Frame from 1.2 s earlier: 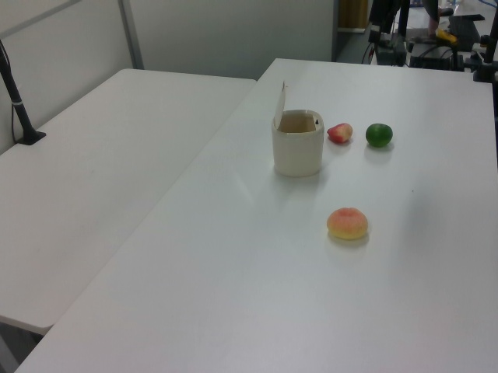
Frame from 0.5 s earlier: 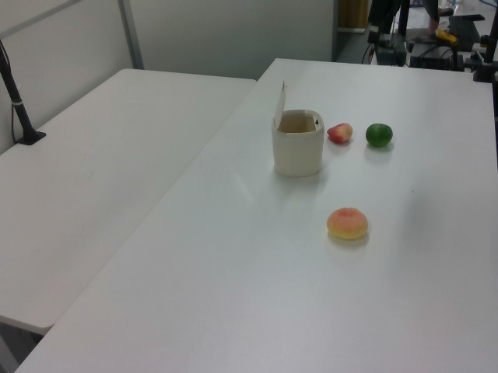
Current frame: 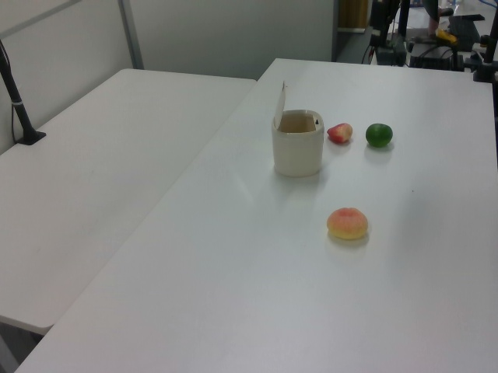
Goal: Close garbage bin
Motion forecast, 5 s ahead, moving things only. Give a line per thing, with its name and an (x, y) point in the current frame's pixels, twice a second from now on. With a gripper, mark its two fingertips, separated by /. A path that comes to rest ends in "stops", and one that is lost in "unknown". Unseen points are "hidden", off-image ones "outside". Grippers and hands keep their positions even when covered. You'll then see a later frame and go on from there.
gripper: (381, 40)/(375, 45) (377, 45)/(377, 45) (345, 44)/(345, 44) (298, 45)/(298, 45) (271, 61)/(271, 62) (268, 81)/(268, 81) (274, 89)/(274, 89) (283, 93)/(283, 93) (295, 98)/(295, 99) (304, 111)/(304, 111) (310, 116)/(310, 116)

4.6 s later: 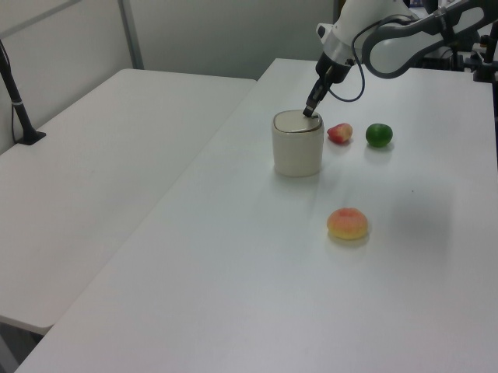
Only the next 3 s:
gripper: (306, 114)/(306, 114) (310, 116)/(310, 116) (310, 117)/(310, 117) (310, 115)/(310, 115) (318, 91)/(317, 92) (347, 57)/(335, 67) (379, 53)/(366, 66)

